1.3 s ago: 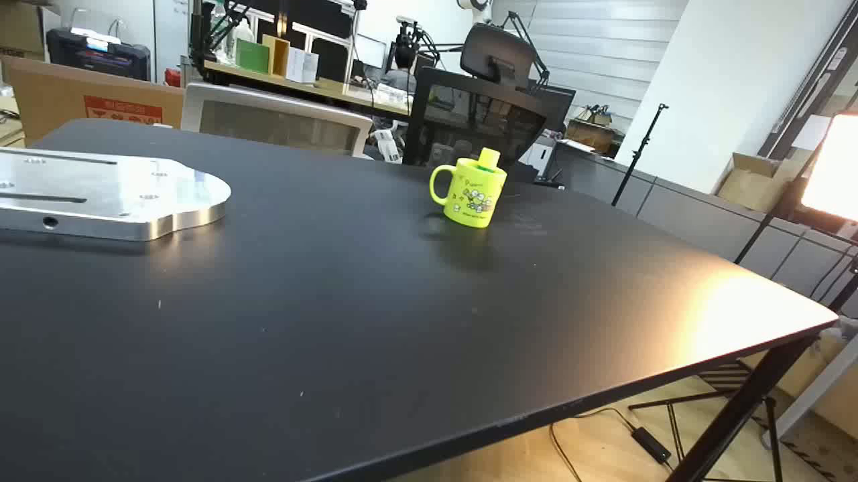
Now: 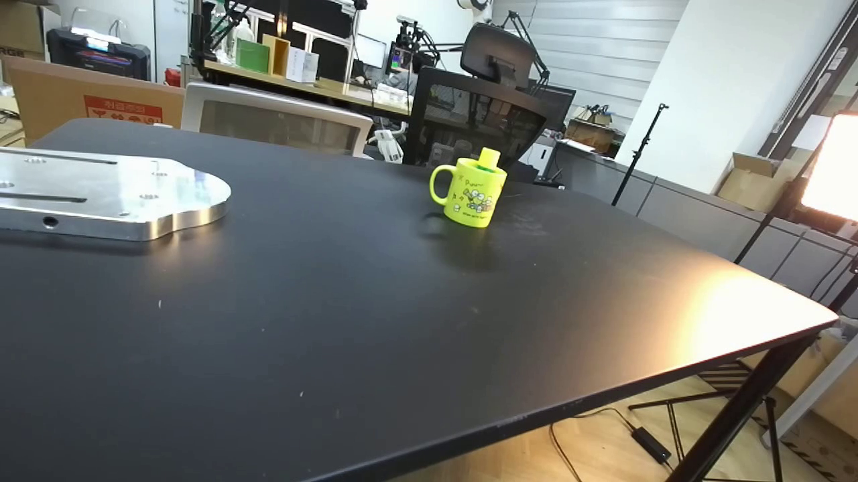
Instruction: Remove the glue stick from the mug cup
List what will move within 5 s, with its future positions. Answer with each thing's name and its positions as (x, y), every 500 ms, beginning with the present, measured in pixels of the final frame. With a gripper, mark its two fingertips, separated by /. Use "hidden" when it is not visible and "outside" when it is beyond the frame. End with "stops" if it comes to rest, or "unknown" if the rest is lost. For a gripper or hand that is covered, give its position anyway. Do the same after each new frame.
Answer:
gripper: outside (722, 92)/(691, 75) (670, 119)/(635, 106) (663, 113)/(630, 100) (623, 81)/(597, 66) (563, 78)/(543, 63) (535, 85)/(514, 76) (520, 100)/(496, 91) (504, 131)/(480, 123) (500, 150)/(476, 144) (492, 158)/(480, 156)

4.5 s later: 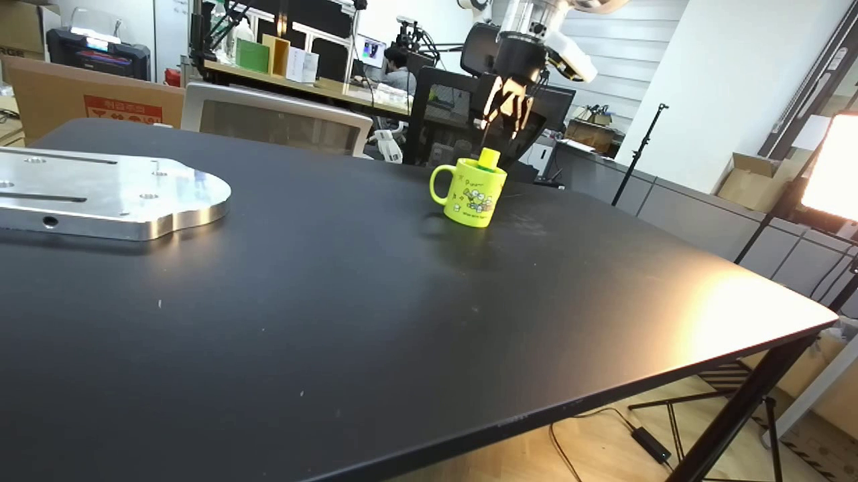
green and yellow glue stick: (477, 186) (477, 185) (480, 174) (530, 146) (579, 118) (653, 175) (684, 215) (689, 237) (683, 248) (677, 255) (674, 256)
gripper: (499, 151)/(476, 145) (492, 158)/(480, 156) (492, 148)/(483, 145) (524, 100)/(516, 95) (590, 82)/(581, 77) (673, 149)/(661, 145) (704, 190)/(691, 187) (704, 210)/(691, 208) (698, 222)/(685, 220) (692, 230)/(679, 228) (704, 216)/(674, 211)

